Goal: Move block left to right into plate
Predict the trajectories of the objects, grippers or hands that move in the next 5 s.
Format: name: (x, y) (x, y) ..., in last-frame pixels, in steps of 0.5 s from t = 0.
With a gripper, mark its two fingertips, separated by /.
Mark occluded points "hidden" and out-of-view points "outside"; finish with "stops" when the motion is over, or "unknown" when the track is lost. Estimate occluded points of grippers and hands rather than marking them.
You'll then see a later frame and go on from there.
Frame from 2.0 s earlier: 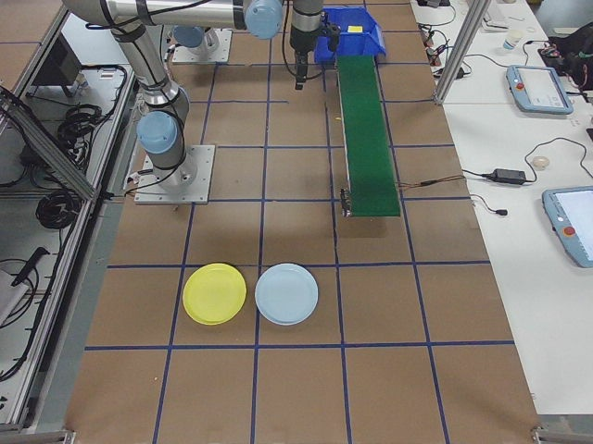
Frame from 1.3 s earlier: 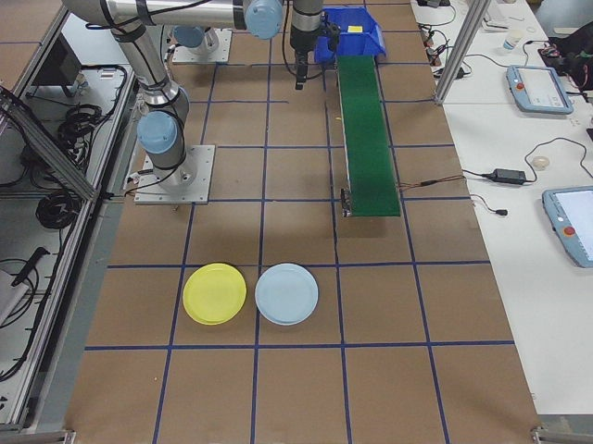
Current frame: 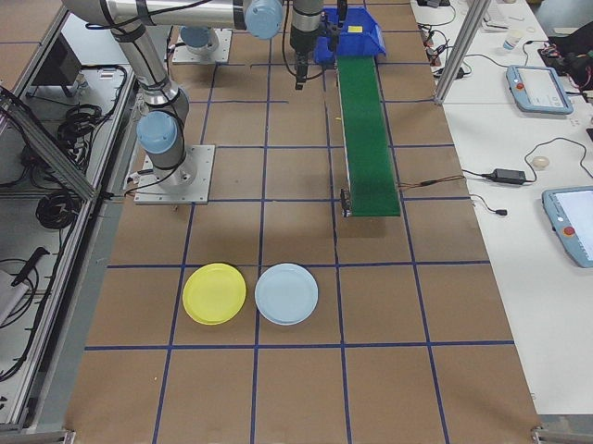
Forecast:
purple block: hidden hidden hidden hidden hidden (353, 28) (355, 45) (356, 57) (357, 63) (358, 69) hidden
left gripper: (299, 90)/(300, 80) (299, 90)/(300, 80) (299, 90)/(300, 80) (299, 90)/(300, 80) (299, 90)/(300, 80) (299, 90)/(300, 80) (299, 90)/(300, 80) (306, 92)/(307, 83) (319, 96)/(320, 87) (331, 100)/(333, 91) (343, 106)/(345, 96)
right gripper: (342, 23)/(342, 16) (340, 24)/(340, 17) (338, 25)/(338, 17) (342, 25)/(342, 18) (349, 26)/(348, 18) (354, 30)/(353, 22) (356, 48)/(356, 40) (359, 50)/(359, 42) (363, 37)/(362, 29) (367, 24)/(366, 17) (364, 27)/(363, 20)

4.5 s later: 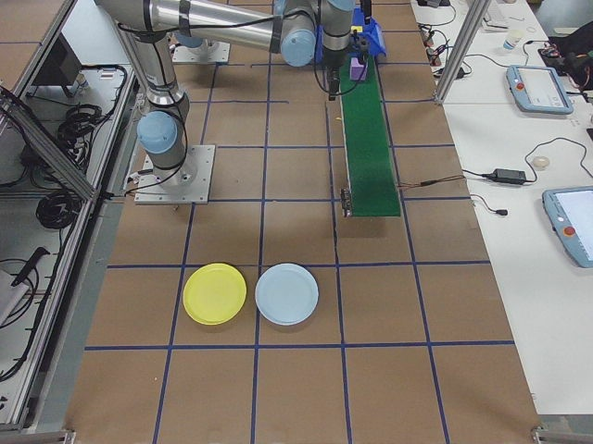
purple block: (358, 69) hidden hidden hidden hidden (362, 100) (363, 105) (364, 110) (367, 124) (371, 142) (371, 163)
yellow block: (355, 33) (355, 33) (355, 33) (355, 30) (355, 23) (356, 16) (355, 26) (353, 36) (354, 43) (355, 48) (356, 53)
left gripper: (332, 100)/(334, 91) (344, 106)/(345, 96) (356, 112)/(357, 102) (362, 115)/(363, 105) (362, 115)/(363, 105) (362, 115)/(363, 105) (363, 117)/(364, 106) (363, 119)/(365, 108) (367, 131)/(367, 120) (373, 148)/(369, 138) (375, 169)/(367, 159)
right gripper: (367, 24)/(366, 17) (364, 27)/(363, 20) (361, 31)/(361, 23) (359, 30)/(359, 23) (359, 25)/(359, 18) (359, 20)/(359, 12) (358, 29)/(357, 21) (357, 40)/(356, 32) (357, 47)/(357, 39) (358, 53)/(358, 44) (359, 57)/(359, 48)

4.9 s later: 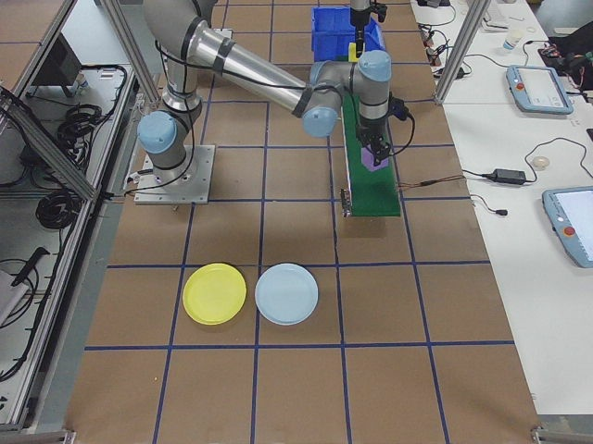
purple block: (374, 158) (348, 196) (322, 234) (296, 272) stops
yellow block: (356, 53) (356, 59) (356, 65) (357, 71) hidden hidden (359, 91) (360, 94) (361, 99) (361, 105) (363, 111)
left gripper: (378, 164)/(371, 154) (352, 205)/(344, 193) (327, 247)/(318, 233) (301, 289)/(292, 273) (322, 242)/(317, 228) (349, 186)/(348, 174) (364, 147)/(364, 136) (367, 129)/(368, 119) (364, 123)/(365, 112) stops

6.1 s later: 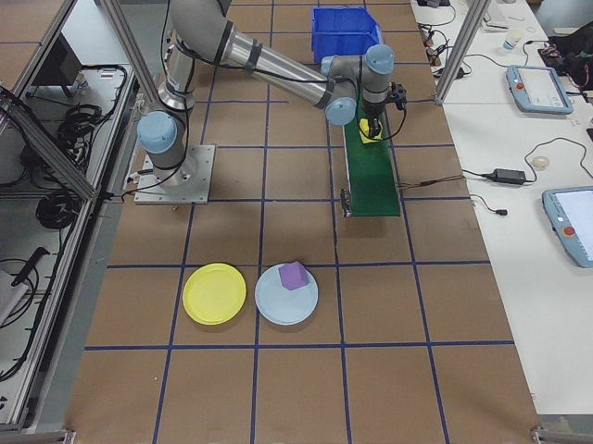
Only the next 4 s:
yellow block: (371, 130) (355, 178) (319, 226) (249, 269) (230, 281) (221, 287) stops
left gripper: (373, 137)/(369, 127) (359, 183)/(352, 173) (324, 232)/(316, 221) (251, 279)/(247, 266) (231, 295)/(228, 280) (239, 289)/(237, 274) (272, 247)/(271, 234) (297, 183)/(297, 172) (322, 119)/(322, 109)

